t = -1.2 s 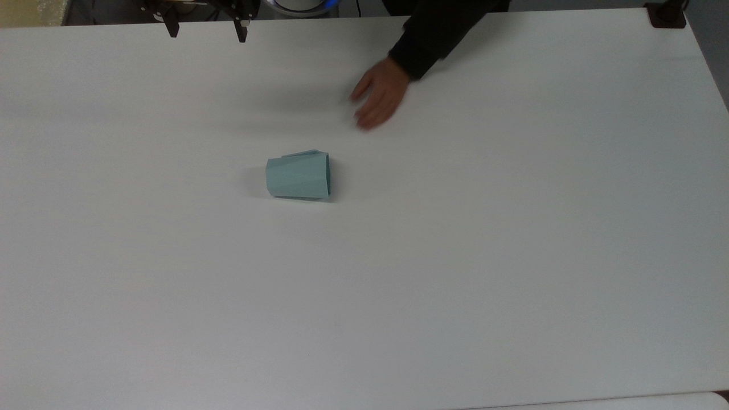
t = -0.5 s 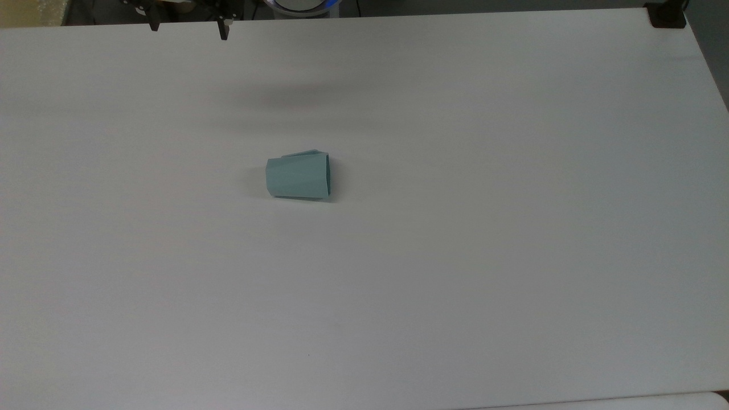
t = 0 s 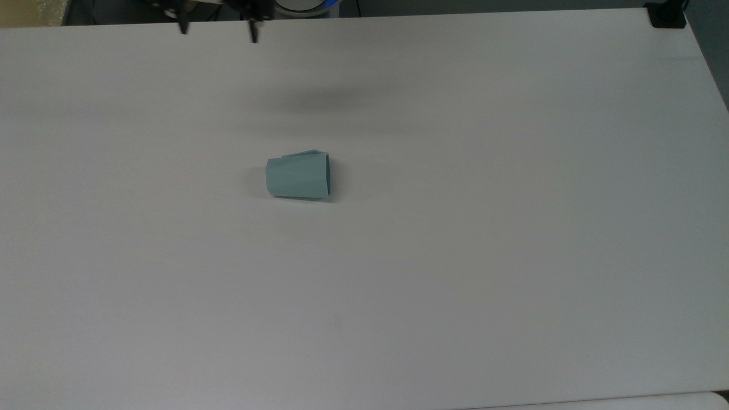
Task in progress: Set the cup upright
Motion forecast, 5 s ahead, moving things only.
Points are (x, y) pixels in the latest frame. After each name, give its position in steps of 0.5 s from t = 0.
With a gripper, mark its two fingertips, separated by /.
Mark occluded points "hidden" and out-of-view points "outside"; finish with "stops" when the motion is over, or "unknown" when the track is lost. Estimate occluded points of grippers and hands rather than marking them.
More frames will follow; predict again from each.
teal hexagonal cup: (298, 175) (298, 175) (298, 175) (298, 175) (298, 175) (298, 175) (298, 175) (298, 176) (301, 159) (306, 135) (309, 122)
black robot gripper: (185, 34)/(255, 42) (280, 68)/(345, 88) (332, 105)/(380, 133) (336, 132)/(372, 157) (320, 150)/(352, 170) (297, 155)/(328, 175) (290, 162)/(312, 176) (289, 166)/(299, 173) (285, 147)/(293, 152) (283, 123)/(290, 127) (283, 118)/(289, 118)

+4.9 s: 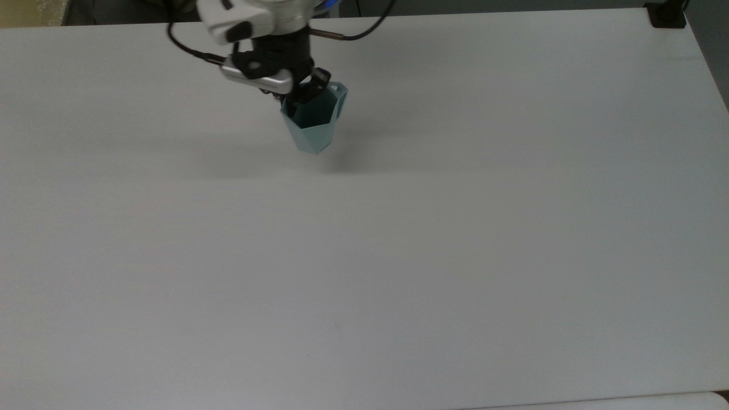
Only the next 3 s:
teal hexagonal cup: (313, 117) (294, 138) (297, 142) stops
black robot gripper: (287, 113)/(293, 113) (270, 136)/(276, 136) (274, 139)/(279, 139) (269, 137)/(289, 142) (245, 109)/(294, 121) (205, 58)/(269, 66) (169, 31)/(239, 31)

